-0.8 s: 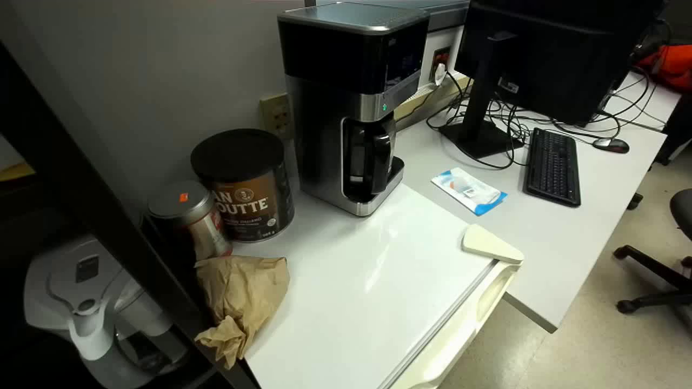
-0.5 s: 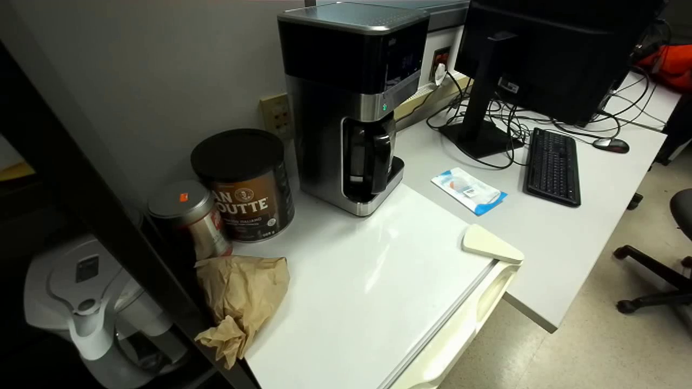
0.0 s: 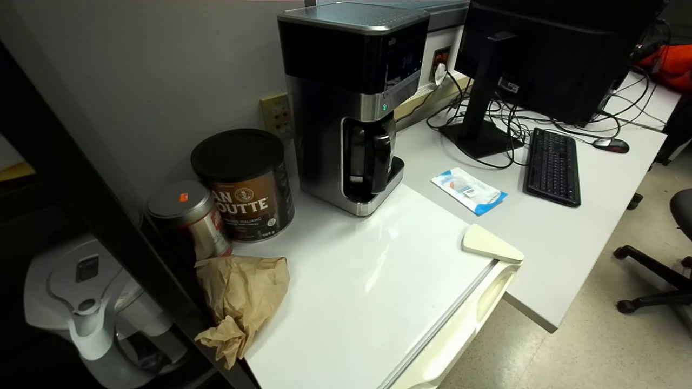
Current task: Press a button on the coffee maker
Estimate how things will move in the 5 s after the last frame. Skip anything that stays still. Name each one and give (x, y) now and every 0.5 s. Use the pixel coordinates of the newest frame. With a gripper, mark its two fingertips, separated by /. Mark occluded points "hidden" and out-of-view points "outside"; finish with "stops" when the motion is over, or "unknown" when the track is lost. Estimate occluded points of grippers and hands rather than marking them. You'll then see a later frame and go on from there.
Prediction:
robot gripper: outside outside outside outside outside (585, 43)/(589, 41) (510, 57)/(514, 55) (474, 70)/(478, 68) (438, 84)/(442, 81) (426, 84)/(429, 82) (417, 83)/(420, 81)

